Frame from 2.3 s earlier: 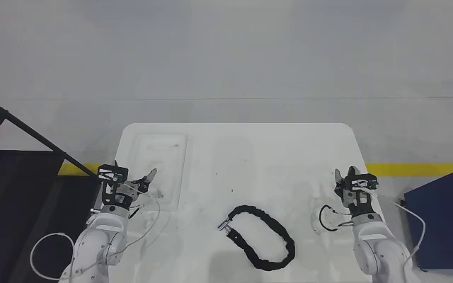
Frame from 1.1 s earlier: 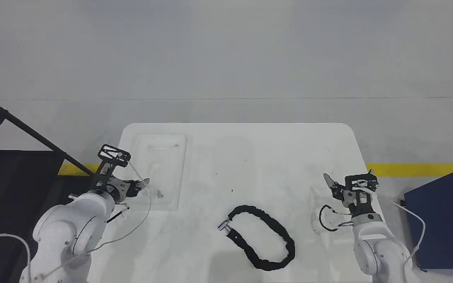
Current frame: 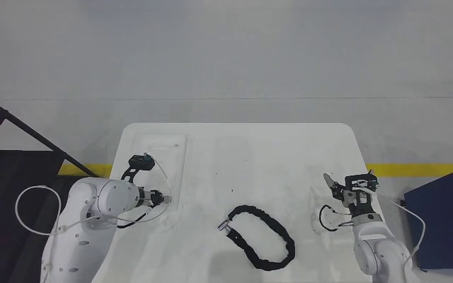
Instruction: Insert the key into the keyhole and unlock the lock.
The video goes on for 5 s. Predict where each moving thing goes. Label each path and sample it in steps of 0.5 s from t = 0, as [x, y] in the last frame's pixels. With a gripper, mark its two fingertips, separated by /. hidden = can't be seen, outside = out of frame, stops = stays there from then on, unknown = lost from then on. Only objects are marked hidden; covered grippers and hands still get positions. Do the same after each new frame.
small metal key: hidden hidden hidden hidden hidden [167, 186] [174, 186] [181, 185] stops
robot's left gripper: [140, 196]/[173, 200] [152, 197]/[166, 199] [160, 197]/[163, 197] [159, 192]/[159, 192] [147, 181]/[147, 181] [164, 188]/[164, 188] [179, 187]/[179, 187] stops
robot's right gripper: [322, 177]/[367, 171] [322, 177]/[367, 171] [322, 177]/[367, 171] [322, 177]/[367, 171] [322, 177]/[367, 171] [322, 177]/[367, 171] [322, 177]/[367, 171] [312, 172]/[358, 154] [248, 213]/[263, 169] [246, 216]/[259, 171] [232, 243]/[225, 194]

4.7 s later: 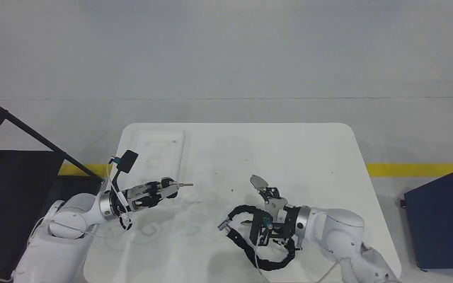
black chain lock with silver cylinder: [259, 237] [259, 237] [259, 237] [259, 237] [259, 237] [254, 231] [248, 223] [240, 216] [233, 209] [235, 201] [239, 202]
robot's right gripper: [242, 226]/[251, 179] [239, 243]/[225, 198] [244, 226]/[234, 197] [237, 226]/[230, 205] [236, 230]/[229, 209] [230, 215]/[230, 215] [225, 205]/[225, 204] [255, 217]/[255, 216] [231, 199]/[231, 198] [238, 181]/[238, 180] [240, 182]/[240, 181]

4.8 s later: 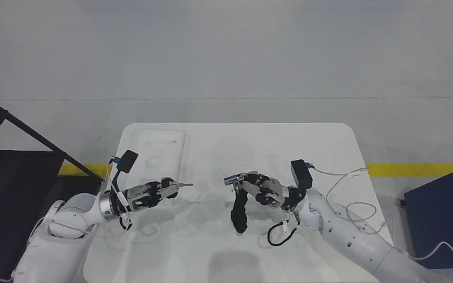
small metal key: [184, 185] [196, 186] [200, 184] [201, 182] [207, 182] [211, 183] stops
robot's left gripper: [179, 187]/[179, 187] [196, 188]/[196, 188] [196, 188]/[196, 188] [191, 182]/[191, 183] [202, 185]/[202, 185] [203, 185]/[203, 185] [208, 189]/[208, 189] [209, 191]/[209, 191] [205, 189]/[205, 190] stops

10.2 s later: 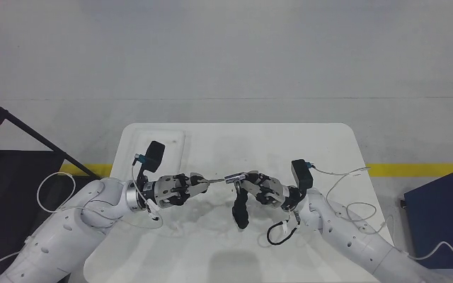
small metal key: [214, 181] [214, 183] [219, 182] [223, 181] [224, 180] [225, 180] [226, 180] [229, 182] [231, 180] [229, 177] [237, 154]
black chain lock with silver cylinder: [240, 201] [240, 201] [240, 201] [241, 200] [241, 200] [241, 200] [241, 200] [243, 200] [250, 207] [252, 213] [253, 205]
robot's left gripper: [210, 185]/[210, 185] [209, 186]/[209, 186] [213, 185]/[213, 186] [220, 187]/[220, 187] [225, 181]/[225, 182] [223, 180]/[223, 180] [225, 178]/[225, 178] [229, 179]/[229, 180] [229, 174]/[229, 174] [217, 162]/[228, 176] [172, 142]/[199, 173]
robot's right gripper: [240, 182]/[240, 181] [240, 182]/[240, 181] [240, 182]/[240, 181] [240, 182]/[240, 181] [240, 182]/[240, 181] [240, 182]/[240, 181] [240, 182]/[240, 181] [240, 182]/[240, 181] [240, 182]/[240, 181] [240, 182]/[240, 181] [247, 158]/[247, 158]

